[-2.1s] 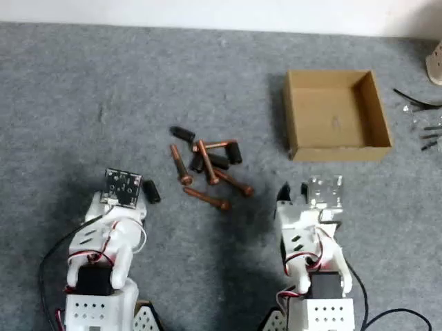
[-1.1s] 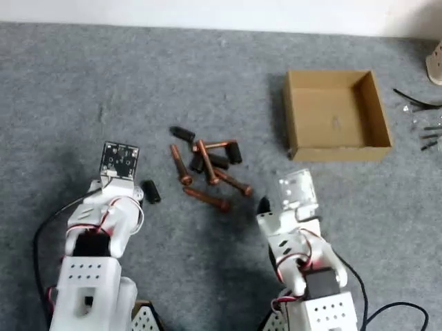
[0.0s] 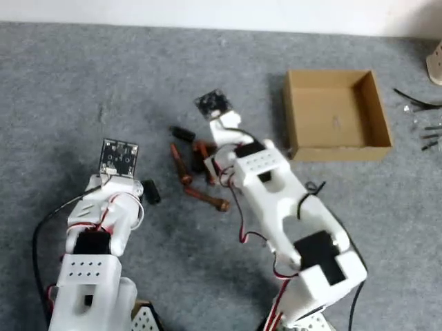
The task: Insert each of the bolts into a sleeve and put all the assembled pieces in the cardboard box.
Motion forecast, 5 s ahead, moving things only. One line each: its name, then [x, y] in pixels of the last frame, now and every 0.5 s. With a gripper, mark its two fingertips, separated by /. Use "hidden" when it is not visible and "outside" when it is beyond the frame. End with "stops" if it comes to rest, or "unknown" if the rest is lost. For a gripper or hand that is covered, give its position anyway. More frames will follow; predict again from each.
black sleeve: hidden hidden hidden hidden hidden hidden hidden [249, 153] [260, 172] [271, 179] [273, 169]
left gripper: [116, 183]/[126, 184] [116, 183]/[126, 184] [116, 183]/[126, 184] [116, 183]/[126, 184] [116, 183]/[126, 184] [116, 183]/[126, 184] [116, 183]/[126, 184] [116, 183]/[126, 184] [116, 183]/[126, 184] [135, 164]/[146, 167] [184, 158]/[205, 166]
right gripper: [218, 159]/[234, 151] [216, 161]/[231, 152] [224, 152]/[240, 145] [225, 155]/[241, 148] [225, 157]/[242, 151] [227, 153]/[241, 149] [234, 154]/[247, 150] [245, 159]/[257, 155] [255, 176]/[267, 172] [265, 180]/[278, 178] [266, 168]/[280, 165]

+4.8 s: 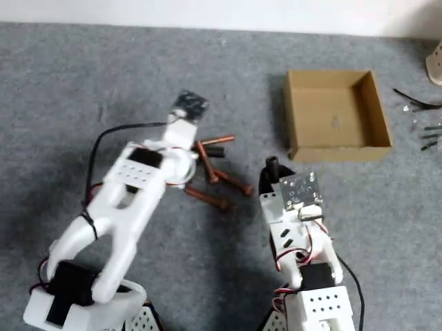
copper bolt: [207, 163] hidden hidden hidden hidden hidden hidden hidden hidden hidden [148, 227]
left gripper: [173, 158]/[189, 163] [199, 159]/[230, 169] [199, 167]/[226, 174] [198, 168]/[223, 172] [197, 168]/[219, 171] [198, 169]/[215, 171] [198, 169]/[210, 170] [189, 174]/[197, 177] [165, 188]/[170, 194] [136, 209]/[137, 217] [141, 222]/[141, 230]

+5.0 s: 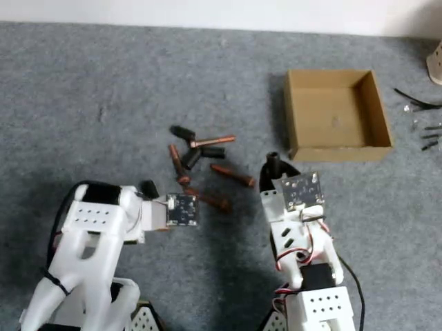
copper bolt: [148, 227] [151, 205] [153, 182] [138, 180] [110, 176] [103, 174] [99, 174] [99, 173] [99, 171] [98, 168] [97, 165]
black sleeve: [151, 192] [151, 192] hidden [154, 165] stops
left gripper: [141, 222]/[141, 230] [144, 201]/[144, 210] [145, 178]/[146, 187] [130, 177]/[131, 185] [101, 173]/[105, 182] [90, 168]/[98, 184] [85, 157]/[98, 169] [85, 148]/[101, 150] [86, 163]/[97, 152] [88, 179]/[92, 155] [92, 170]/[96, 161]

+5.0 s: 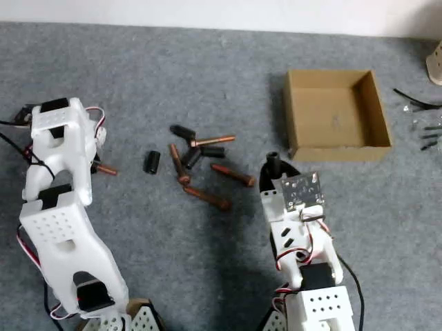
black sleeve: [274, 165] [274, 163] [261, 166] [247, 169] [238, 171] [234, 173] [232, 175] [231, 178] [224, 185] stops
copper bolt: [97, 165] [104, 158] [126, 146] [147, 134] [165, 129] [181, 141] [197, 154] [197, 154] [197, 155] [197, 159] [201, 166]
left gripper: [92, 170]/[96, 161] [100, 159]/[106, 153] [122, 148]/[131, 143] [145, 137]/[156, 133] [161, 131]/[173, 126] [177, 142]/[187, 135] [193, 155]/[203, 149] [193, 155]/[203, 149] [193, 156]/[204, 150] [194, 160]/[204, 153] [197, 167]/[207, 161]
right gripper: [266, 164]/[281, 161] [266, 163]/[281, 159] [252, 166]/[267, 161] [239, 169]/[253, 163] [229, 172]/[244, 165] [226, 174]/[240, 167] [224, 176]/[238, 168] [224, 179]/[237, 171] [217, 184]/[229, 176] stops

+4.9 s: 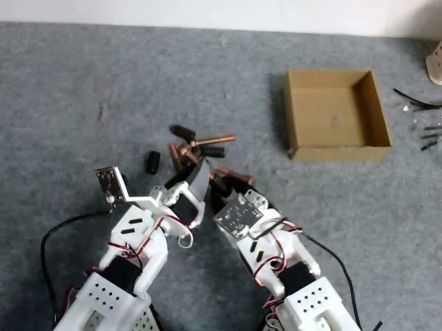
black sleeve: [221, 185] [222, 187] [225, 186] [228, 185] [235, 181] [243, 177] [251, 170] [256, 169] [264, 168] [270, 170] [272, 166]
copper bolt: [199, 164] [207, 175] [217, 180] [227, 182] [234, 178] [242, 173] [250, 168] [256, 166] [263, 165] [270, 166] [271, 163]
left gripper: [195, 164]/[205, 158] [204, 177]/[215, 172] [191, 175]/[211, 167] [177, 172]/[204, 161] [161, 165]/[186, 154] [155, 163]/[164, 162] [151, 162]/[159, 161] [150, 159]/[156, 159] [148, 156]/[154, 158] stops
right gripper: [214, 185]/[227, 177] [216, 188]/[229, 180] [218, 186]/[230, 177] [221, 184]/[233, 174] [228, 179]/[241, 171] [235, 175]/[249, 167] [243, 168]/[257, 161] [248, 167]/[263, 160] [256, 165]/[270, 159] [262, 166]/[277, 161] [264, 164]/[278, 161]

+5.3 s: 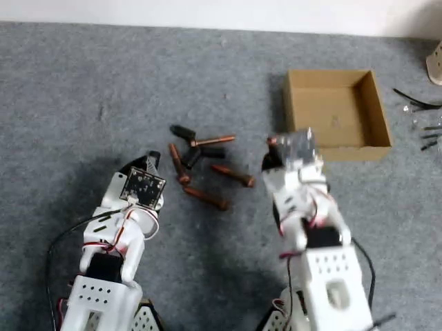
black sleeve: [275, 154] [318, 103] [334, 108] hidden [340, 142] stops
copper bolt: [274, 151] [318, 100] [334, 105] hidden [343, 141] stops
right gripper: [267, 154]/[281, 151] [312, 107]/[325, 107] [327, 113]/[342, 115] [321, 119]/[343, 124] [280, 125]/[303, 128] [223, 152]/[244, 144] [217, 155]/[237, 145] [211, 157]/[229, 147] [206, 158]/[224, 147] [204, 157]/[220, 145] [203, 157]/[219, 145]

